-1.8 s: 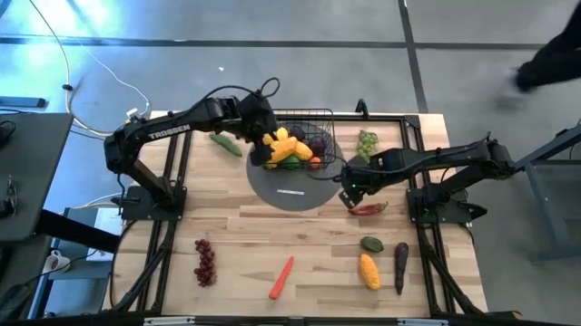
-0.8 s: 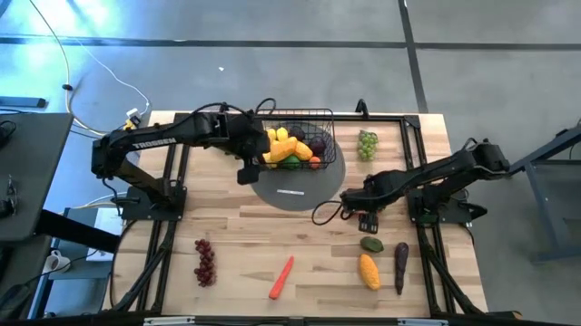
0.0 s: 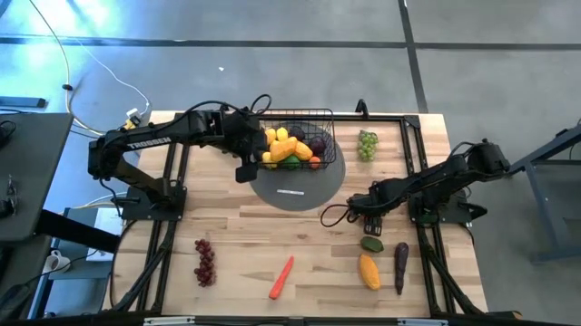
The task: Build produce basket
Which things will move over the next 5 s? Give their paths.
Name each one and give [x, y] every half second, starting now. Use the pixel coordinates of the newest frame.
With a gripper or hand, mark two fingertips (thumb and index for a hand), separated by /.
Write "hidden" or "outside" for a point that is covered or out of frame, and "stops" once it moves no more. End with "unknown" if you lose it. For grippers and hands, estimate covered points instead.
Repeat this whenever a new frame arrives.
red chili pepper: hidden hidden [319, 177] [314, 147] [309, 132] [309, 132] [310, 138] [311, 145] stops
robot's left gripper: [263, 147]/[264, 167] [263, 147]/[264, 167] [262, 139]/[264, 159] [264, 135]/[267, 155] [264, 135]/[267, 155] [260, 128]/[265, 147] [260, 127]/[264, 146] [258, 133]/[262, 153] [252, 154]/[258, 172] [252, 180]/[258, 200] [249, 186]/[259, 202]
robot's right gripper: [369, 219]/[371, 208] [361, 220]/[362, 217] [328, 206]/[330, 203] [310, 160]/[313, 158] [309, 130]/[312, 128] [308, 141]/[312, 139] [308, 143]/[317, 139] [308, 140]/[317, 136] [307, 162]/[316, 158] [316, 193]/[325, 187] [335, 223]/[342, 214]

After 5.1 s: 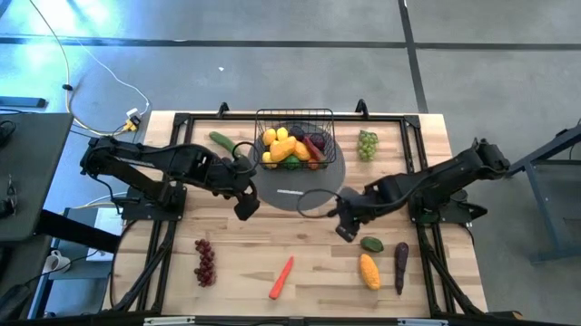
orange carrot: [281, 278] [281, 278] [281, 278] [281, 278] [281, 278] [281, 278] [280, 277] [275, 271] [270, 252] [265, 233] [267, 199]
robot's left gripper: [249, 187]/[259, 203] [248, 192]/[260, 206] [266, 219]/[279, 232] [263, 244]/[277, 258] [272, 256]/[285, 270] [274, 264]/[287, 277] [270, 260]/[281, 273] [267, 259]/[274, 267] [270, 262]/[270, 263] [271, 246]/[271, 246] [275, 194]/[276, 195]
robot's right gripper: [342, 226]/[349, 217] [353, 234]/[360, 223] [350, 226]/[356, 216] [349, 225]/[356, 214] [348, 223]/[354, 212] [348, 223]/[354, 212] [348, 223]/[355, 212] [348, 222]/[354, 212] [348, 222]/[354, 212] [348, 222]/[354, 212] [344, 218]/[353, 208]

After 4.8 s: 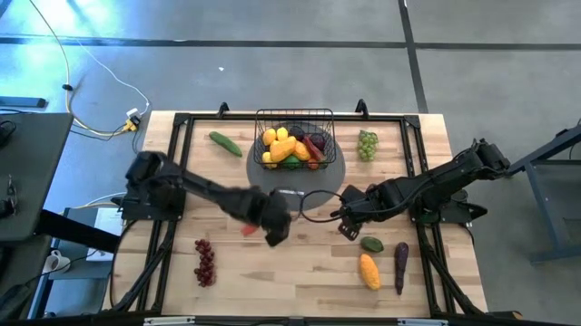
orange carrot: [261, 222] [274, 166] [286, 133] [296, 136] [300, 140] [302, 146] stops
hand on the left: outside outside outside [267, 321]/[271, 314] [277, 314]/[278, 305] [280, 322]/[278, 312] [262, 324]/[266, 318] outside outside outside outside
robot's left gripper: [272, 217]/[273, 217] [284, 157]/[284, 158] [303, 122]/[303, 123] [312, 137]/[312, 139] [313, 141]/[312, 145] [315, 139]/[312, 149] [306, 135]/[305, 145] [288, 165]/[287, 174] [278, 160]/[277, 170] [274, 147]/[273, 156] [276, 153]/[275, 163]
robot's right gripper: [346, 221]/[353, 211] [339, 211]/[349, 204] [337, 201]/[349, 197] [336, 196]/[348, 192] stops

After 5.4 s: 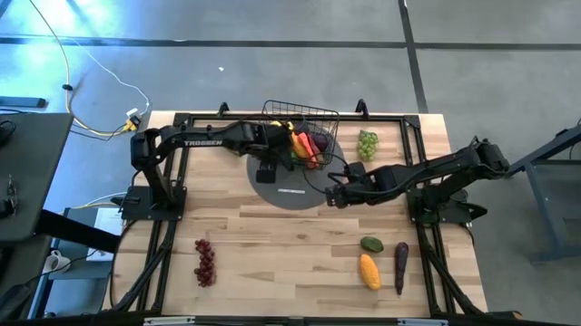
green grape bunch: [367, 145] [367, 145] [367, 145] hidden hidden hidden [367, 145] [367, 145] [368, 144] [369, 137] [356, 116]
robot's left gripper: [276, 154]/[275, 163] [276, 162]/[275, 172] [280, 158]/[279, 168] [274, 134]/[274, 144] [261, 113]/[263, 123] [259, 111]/[261, 121] [259, 108]/[262, 118] [256, 105]/[259, 114] [256, 105]/[259, 114] [256, 105]/[259, 115] [251, 105]/[254, 116]
robot's right gripper: [335, 192]/[347, 190] [335, 192]/[347, 190] [336, 189]/[347, 188] [342, 173]/[354, 173] [354, 151]/[366, 151] [365, 138]/[379, 138] [363, 136]/[377, 137] [359, 145]/[373, 145] [364, 147]/[370, 147] [367, 142]/[367, 142] [357, 114]/[357, 114]

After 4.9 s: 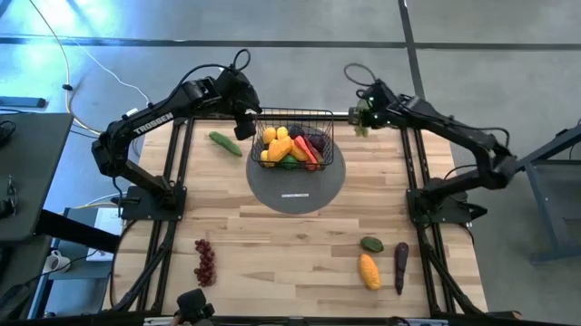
green grape bunch: [361, 119] [333, 105] [318, 125] [316, 136] stops
hand on the left: [177, 324]/[180, 316] [164, 324]/[168, 314] outside outside outside outside outside [175, 312]/[171, 302] [171, 317]/[178, 302] [167, 321]/[169, 310] outside
robot's left gripper: [251, 106]/[254, 116] [242, 98]/[249, 109] [240, 101]/[247, 112] [237, 110]/[244, 118] [232, 111]/[239, 121] [223, 106]/[228, 117] [224, 110]/[224, 123] [234, 120]/[231, 132] [234, 130]/[230, 140] [224, 133]/[229, 143] [220, 138]/[232, 140]
robot's right gripper: [362, 122]/[362, 122] [331, 108]/[332, 108] [315, 131]/[315, 131] [314, 137]/[315, 137] [310, 138]/[318, 137] [314, 127]/[322, 126] [318, 122]/[326, 119] [323, 116]/[330, 113] stops

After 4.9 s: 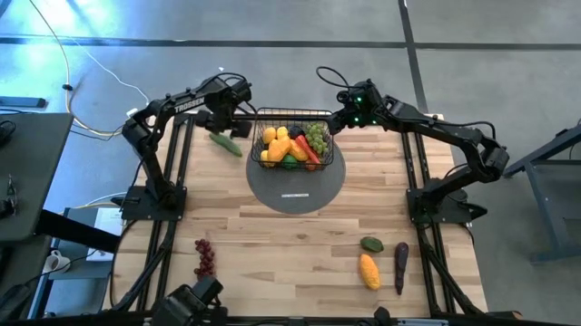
robot's left gripper: [219, 136]/[230, 139] [221, 135]/[233, 137] [214, 145]/[226, 145] [216, 144]/[227, 141] [218, 144]/[227, 137] [218, 144]/[226, 137] [221, 148]/[230, 141] [218, 146]/[227, 139] [220, 152]/[229, 146] [221, 149]/[226, 148] [220, 139]/[226, 137]

